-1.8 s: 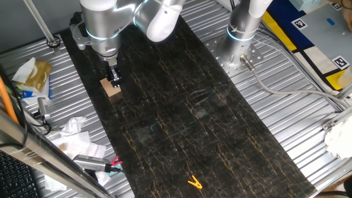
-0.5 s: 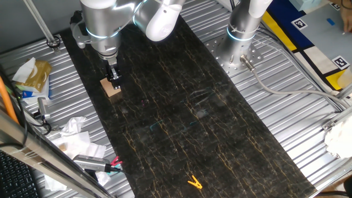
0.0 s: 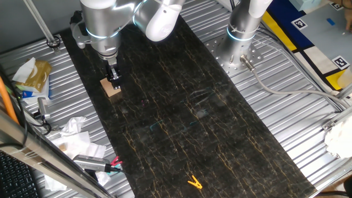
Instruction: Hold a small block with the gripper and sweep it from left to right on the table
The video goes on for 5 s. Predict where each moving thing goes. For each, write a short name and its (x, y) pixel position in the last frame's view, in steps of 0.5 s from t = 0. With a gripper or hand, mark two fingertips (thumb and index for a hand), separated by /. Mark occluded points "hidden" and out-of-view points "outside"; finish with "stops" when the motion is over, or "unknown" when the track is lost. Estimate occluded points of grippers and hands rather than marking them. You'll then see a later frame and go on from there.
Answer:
human hand: outside outside (347, 31)/(350, 30) outside outside outside (340, 22)/(343, 26) (337, 26)/(340, 31) (345, 37)/(350, 42) (347, 33)/(351, 37) (349, 29)/(351, 32)
gripper: (115, 88)/(110, 77) (115, 88)/(110, 77) (115, 87)/(110, 76) (114, 87)/(107, 74) (111, 87)/(104, 74) (109, 88)/(102, 75) (108, 89)/(101, 75) (108, 89)/(101, 76) (108, 90)/(101, 77) (108, 92)/(101, 79) (108, 91)/(102, 81)

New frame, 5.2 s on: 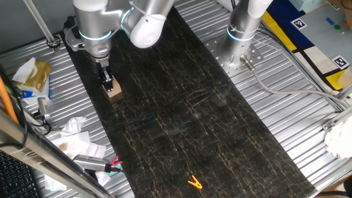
small wooden block: (112, 89) (112, 89) (112, 89) (112, 89) (113, 90) (115, 92) (117, 95) (120, 98) (121, 99) (123, 101) (125, 104)
human hand: (350, 29)/(351, 31) (346, 28)/(349, 31) (343, 28)/(347, 31) (343, 28)/(347, 31) (343, 27)/(347, 31) (342, 27)/(347, 31) (342, 27)/(346, 30) (342, 27)/(345, 31) (341, 27)/(345, 31) stops
gripper: (108, 91)/(103, 82) (109, 92)/(103, 80) (110, 93)/(103, 81) (110, 94)/(104, 81) (110, 96)/(105, 84) (112, 100)/(106, 87) (113, 103)/(108, 90) (115, 106)/(110, 93) (115, 107)/(111, 94) (117, 110)/(114, 96) (119, 113)/(116, 99)

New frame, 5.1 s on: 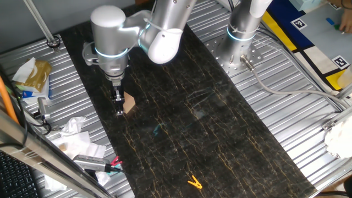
small wooden block: (126, 104) (128, 105) (128, 106) (129, 107) (130, 108) (131, 108) stops
human hand: (340, 30)/(344, 33) outside outside outside outside outside outside outside (348, 29)/(351, 32) (346, 30)/(349, 32) (345, 31)/(349, 33)
gripper: (119, 114)/(117, 100) (120, 116)/(118, 102) (120, 119)/(119, 105) (122, 120)/(118, 106) (122, 117)/(119, 106) (124, 114)/(122, 103) (126, 112)/(123, 101) (126, 111)/(124, 100) (127, 111)/(124, 99) stops

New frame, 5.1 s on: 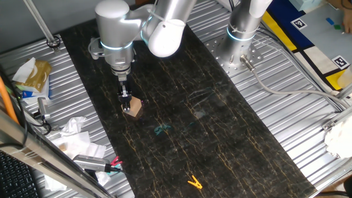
gripper: (127, 111)/(125, 98) (126, 113)/(124, 99) (125, 116)/(123, 102) (125, 118)/(124, 104) (126, 120)/(123, 105) (127, 119)/(123, 105) (127, 120)/(122, 105) (130, 118)/(120, 104) stops

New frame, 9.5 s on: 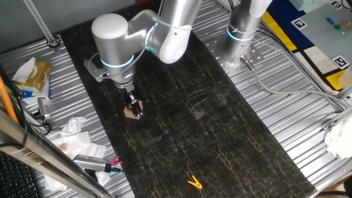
small wooden block: (134, 111) (135, 112) (136, 114) (138, 117) (141, 122) (144, 124) (147, 126) (149, 127) stops
gripper: (137, 116)/(123, 101) (139, 117)/(126, 102) (141, 120)/(128, 104) (142, 126)/(130, 110) (144, 132)/(133, 115) (146, 138)/(135, 120) (148, 142)/(138, 123) (149, 144)/(139, 125) (150, 144)/(140, 125) (148, 137)/(139, 122) (147, 130)/(138, 116)

